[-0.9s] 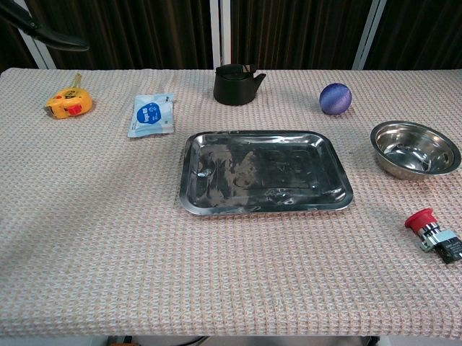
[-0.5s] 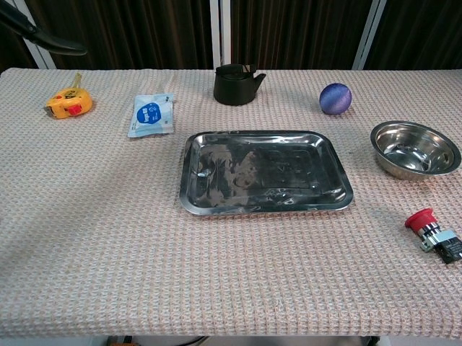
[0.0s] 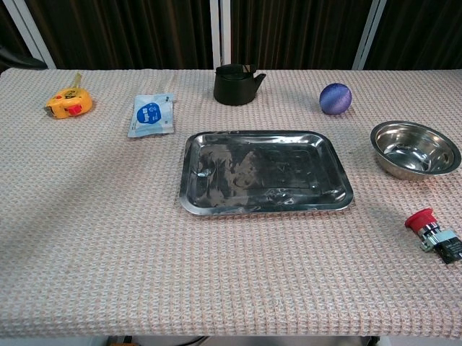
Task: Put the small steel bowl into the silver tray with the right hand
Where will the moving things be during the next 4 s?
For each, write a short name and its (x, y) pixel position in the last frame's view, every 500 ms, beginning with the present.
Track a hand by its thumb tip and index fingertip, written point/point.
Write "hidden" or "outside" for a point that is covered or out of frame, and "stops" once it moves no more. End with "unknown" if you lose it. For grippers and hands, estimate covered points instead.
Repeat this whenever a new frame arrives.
small steel bowl: (415, 150) (415, 150) (415, 150) (417, 135) (390, 96) (287, 134) (279, 145) (276, 150) (276, 150)
left robot hand: (45, 66)/(61, 0) (23, 91)/(48, 7) (22, 91)/(46, 6) (19, 89)/(41, 5) (9, 85)/(27, 1) outside outside outside outside
right robot hand: outside outside outside (425, 169)/(427, 159) (391, 138)/(398, 130) (298, 172)/(300, 162) (293, 177)/(276, 157) (346, 142)/(317, 84) outside

